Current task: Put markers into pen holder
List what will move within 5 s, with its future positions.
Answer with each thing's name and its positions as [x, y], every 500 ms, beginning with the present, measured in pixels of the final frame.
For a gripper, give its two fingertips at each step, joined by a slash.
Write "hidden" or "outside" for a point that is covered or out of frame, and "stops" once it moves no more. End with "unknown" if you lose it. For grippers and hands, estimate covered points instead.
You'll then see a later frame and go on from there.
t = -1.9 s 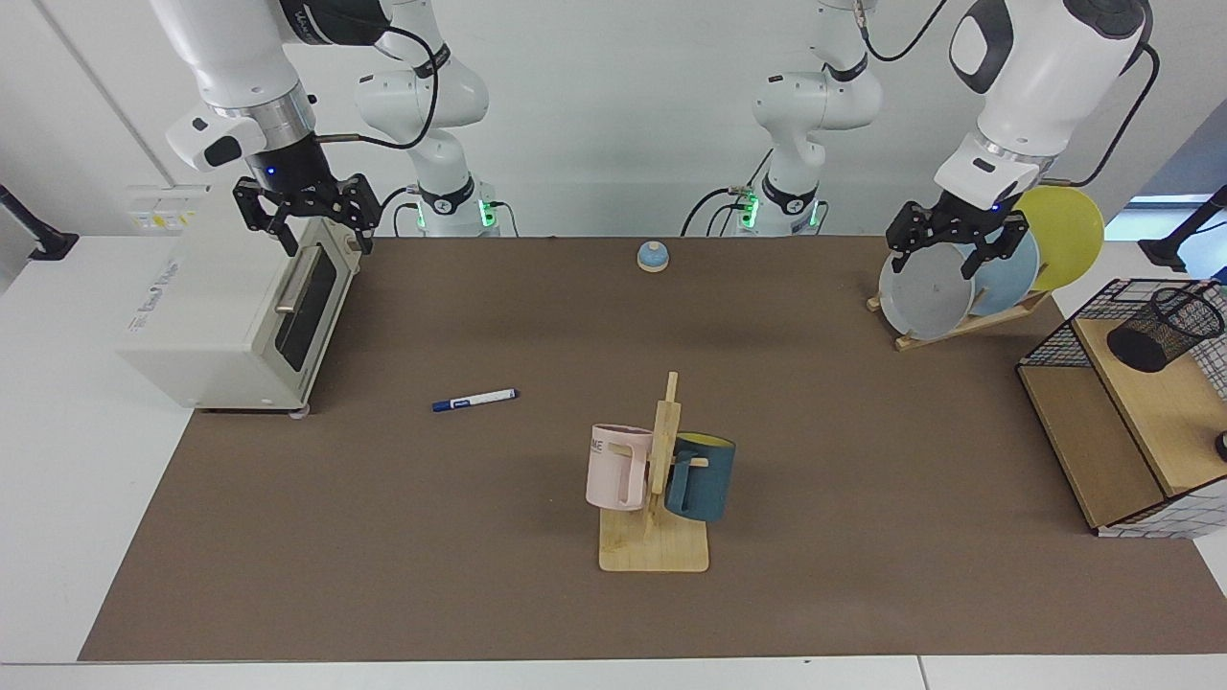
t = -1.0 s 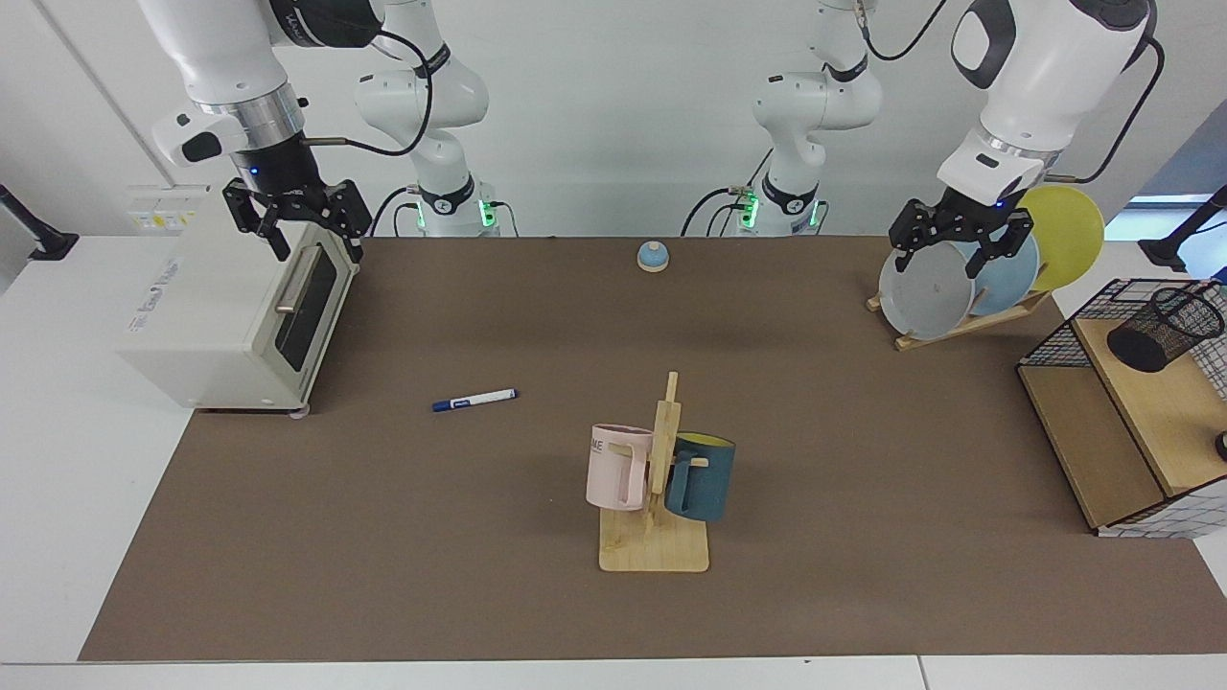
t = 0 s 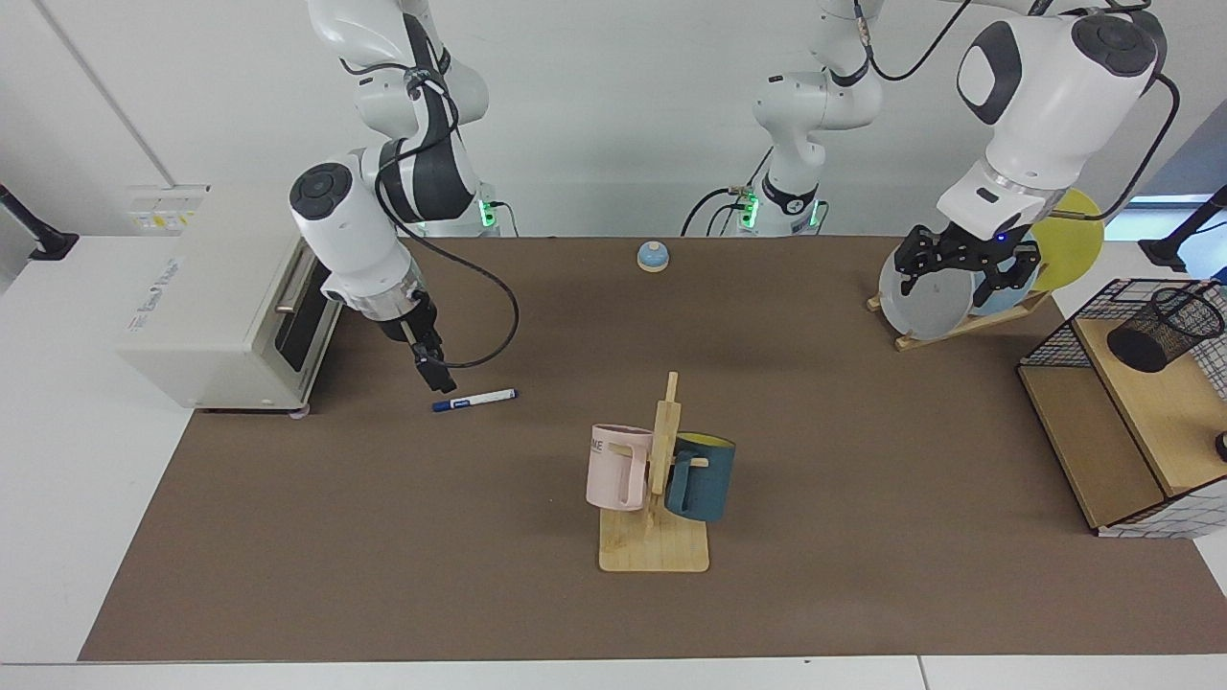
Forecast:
blue and white marker: [475, 399] [475, 399] [475, 399] [475, 399] [475, 399] [475, 393] [487, 376] [558, 302] [655, 262] [708, 250] [719, 249]
robot's left gripper: [907, 292]/[975, 302] [907, 291]/[975, 304] [907, 286]/[974, 305] [910, 280]/[974, 308] [913, 275]/[971, 311] [913, 274]/[969, 312] [917, 273]/[963, 317] [896, 274]/[925, 321] [846, 242]/[874, 288] [768, 227]/[780, 272] [747, 227]/[753, 267]
robot's right gripper: [437, 347]/[450, 389] [450, 365]/[459, 409] [450, 378]/[456, 422] [448, 377]/[453, 421] [448, 383]/[454, 420] [451, 401]/[453, 408] [473, 372]/[475, 379] [528, 308]/[530, 317] [631, 270]/[632, 279] [685, 258]/[685, 266] [688, 259]/[689, 267]

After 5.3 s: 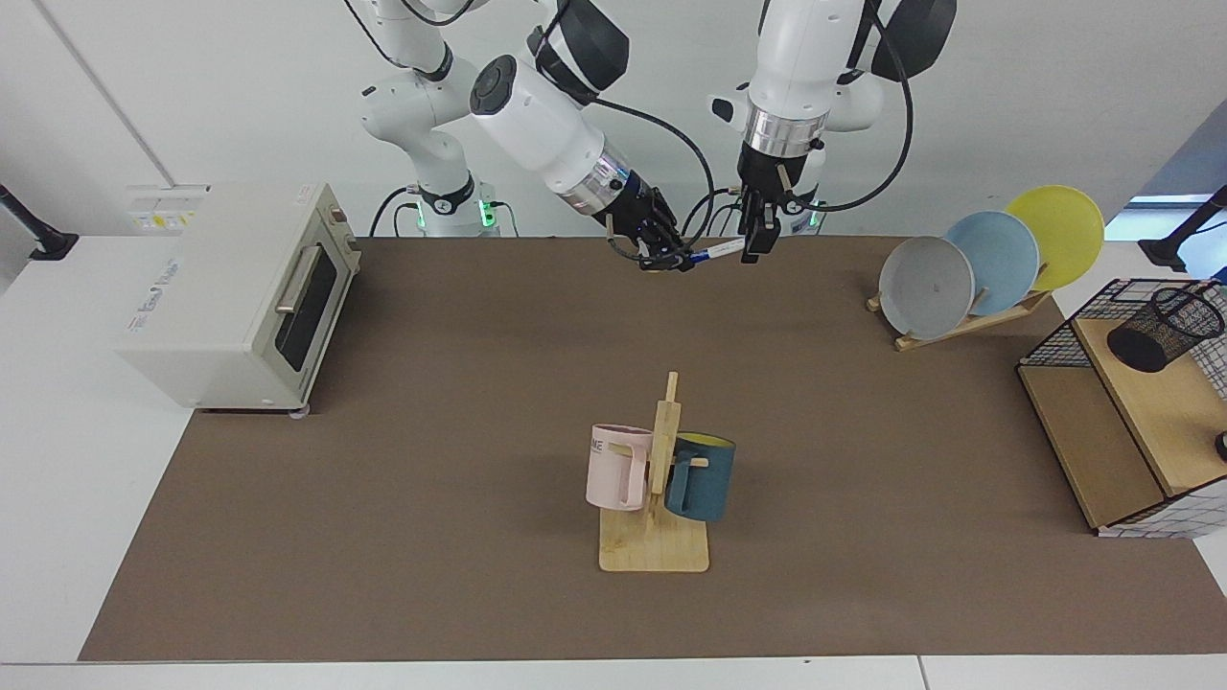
blue and white marker: [715, 251] [715, 249] [793, 269] [925, 281] [1082, 276] [1173, 270] hidden [1215, 312] [1200, 327] stops
robot's left gripper: [742, 236]/[746, 261] [742, 245]/[744, 253] [834, 259]/[839, 268] [972, 260]/[980, 268] [1151, 236]/[1161, 244] outside outside outside outside [1087, 302]/[1135, 353] [937, 327]/[995, 361]
robot's right gripper: [688, 259]/[688, 267] [689, 257]/[690, 266] [646, 252]/[659, 292] [521, 277]/[557, 306] [380, 280]/[439, 287] [325, 284]/[388, 283] [326, 282]/[389, 280] [308, 274]/[372, 273] [294, 239]/[361, 238] stops

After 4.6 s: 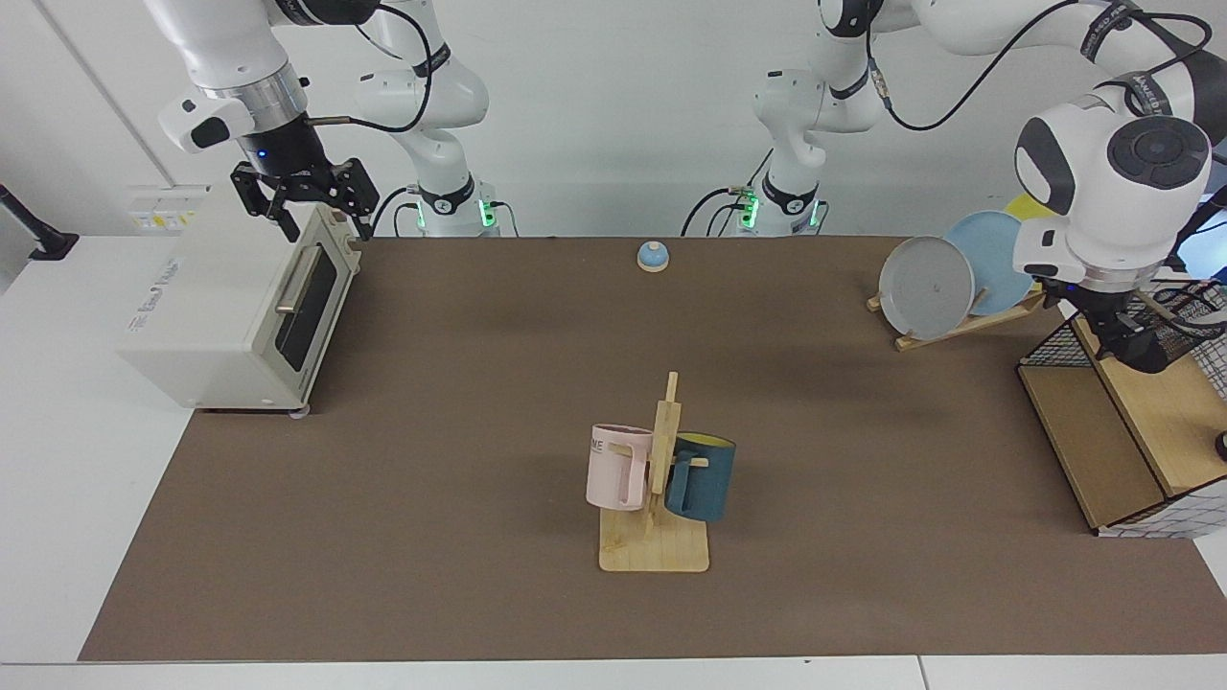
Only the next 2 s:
robot's left gripper: [1049, 309]/[1100, 356] [915, 338]/[974, 370] [888, 336]/[956, 350] [927, 294]/[998, 303] [933, 279]/[1004, 290]

